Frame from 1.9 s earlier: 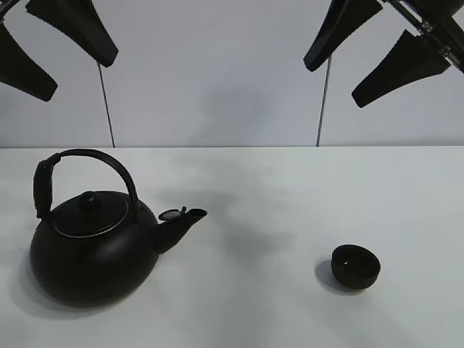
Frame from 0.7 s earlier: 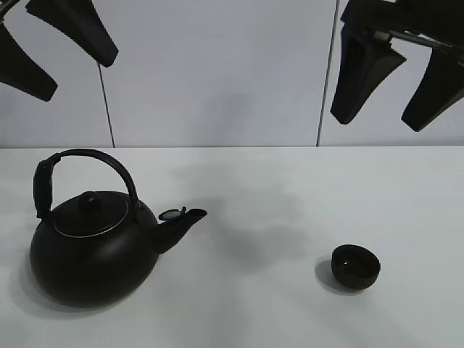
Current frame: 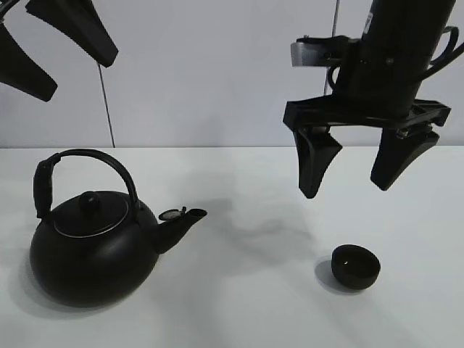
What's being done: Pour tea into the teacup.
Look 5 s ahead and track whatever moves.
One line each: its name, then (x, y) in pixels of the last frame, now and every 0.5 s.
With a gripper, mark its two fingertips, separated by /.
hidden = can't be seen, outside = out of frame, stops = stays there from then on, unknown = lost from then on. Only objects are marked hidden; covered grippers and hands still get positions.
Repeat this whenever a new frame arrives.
small black teacup: (355, 267) (355, 267) (355, 267) (346, 270) (338, 257) (310, 232) (269, 251) (254, 259) (253, 266) (254, 269) (254, 270)
right gripper: (308, 196)/(381, 188) (312, 243)/(379, 228) (317, 273)/(384, 256) (315, 278)/(367, 266) (311, 266)/(354, 258) (282, 240)/(327, 234) (243, 262)/(285, 253) (228, 272)/(270, 262) (228, 279)/(269, 268) (229, 283)/(270, 270) (225, 284)/(276, 267)

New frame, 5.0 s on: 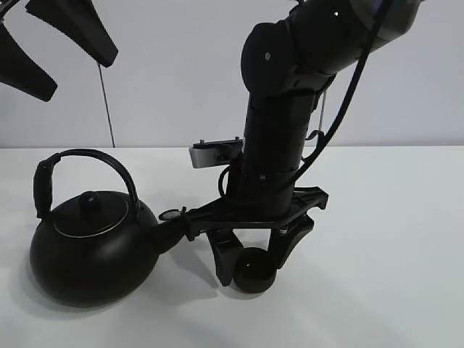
left gripper: (112, 60)/(52, 95) (112, 60)/(52, 95) (112, 60)/(52, 95) (112, 60)/(52, 95) (112, 60)/(52, 95) (112, 60)/(52, 95) (112, 60)/(52, 95) (105, 35)/(55, 62) (87, 17)/(52, 35) (64, 0)/(45, 8) (45, 74)/(46, 80)
right gripper: (225, 284)/(276, 267) (226, 244)/(281, 232) (259, 186)/(318, 189) (303, 149)/(366, 163) (339, 141)/(405, 158) (329, 133)/(395, 156) (319, 125)/(384, 152) stops

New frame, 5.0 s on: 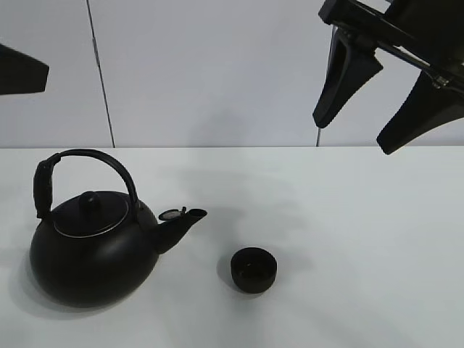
left gripper: (45, 74)/(46, 80) (37, 84)/(39, 90) (37, 88)/(39, 93) (32, 102)/(34, 107) (9, 94)/(11, 98) (3, 113)/(4, 117) (51, 155)/(50, 161) (63, 169)/(76, 178) (75, 183)/(86, 190) (78, 173)/(82, 177) (78, 171)/(82, 175)
right gripper: (319, 125)/(384, 150) (318, 123)/(383, 148) (315, 113)/(378, 138) (305, 78)/(362, 104) (300, 58)/(355, 84) (299, 54)/(354, 79) (299, 54)/(354, 79) (301, 63)/(355, 89) stops

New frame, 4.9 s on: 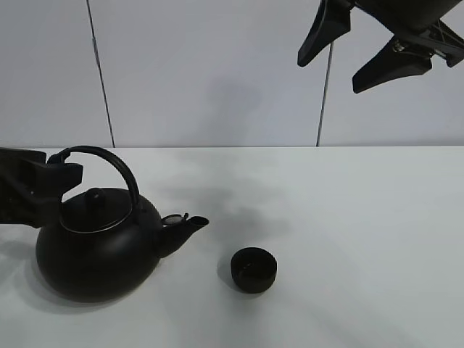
black teapot: (106, 235) (106, 235) (106, 235) (105, 231) (118, 218) (138, 205) (140, 213) (145, 212) (147, 209) (145, 213) (140, 214)
left gripper: (78, 171)/(81, 175) (80, 171)/(84, 175) (78, 170)/(81, 175) (71, 164)/(74, 169) (83, 146)/(86, 151) (105, 130)/(108, 134) (108, 142)/(109, 147) (118, 143)/(120, 147) (126, 138)/(127, 143) (127, 142)/(128, 146) (125, 144)/(125, 148)
right gripper: (301, 64)/(355, 89) (301, 64)/(355, 89) (301, 64)/(355, 89) (302, 70)/(357, 95) (304, 83)/(361, 108) stops

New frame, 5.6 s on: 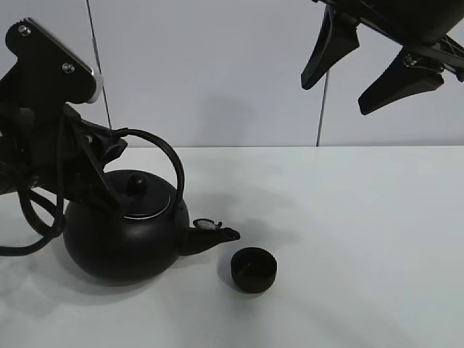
black teapot: (134, 216) (132, 216) (130, 218) (129, 221) (129, 223) (129, 223) (130, 223) (140, 206) (117, 201) (98, 218) (88, 235)
left gripper: (123, 146)/(123, 150) (122, 147)/(122, 151) (122, 148)/(121, 152) (122, 151)/(121, 156) (123, 153)/(122, 157) (123, 153)/(122, 157) (123, 152)/(122, 157) (119, 136)/(119, 140) (75, 134)/(78, 139) (50, 154)/(53, 158) (46, 171)/(48, 175)

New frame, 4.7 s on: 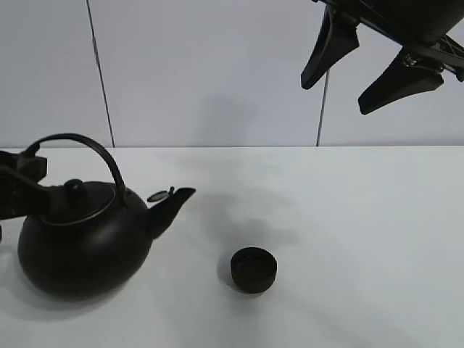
black teapot: (91, 228) (87, 239) (86, 238) (91, 240) (95, 243) (89, 243) stops
left gripper: (44, 165)/(46, 169) (47, 174)/(49, 178) (45, 174)/(47, 178) (47, 177)/(50, 181) (51, 179)/(53, 184) (46, 178)/(47, 183) (47, 179)/(49, 183) (51, 179)/(52, 183) (51, 180)/(52, 184) (51, 181)/(52, 185) (48, 181)/(57, 191)

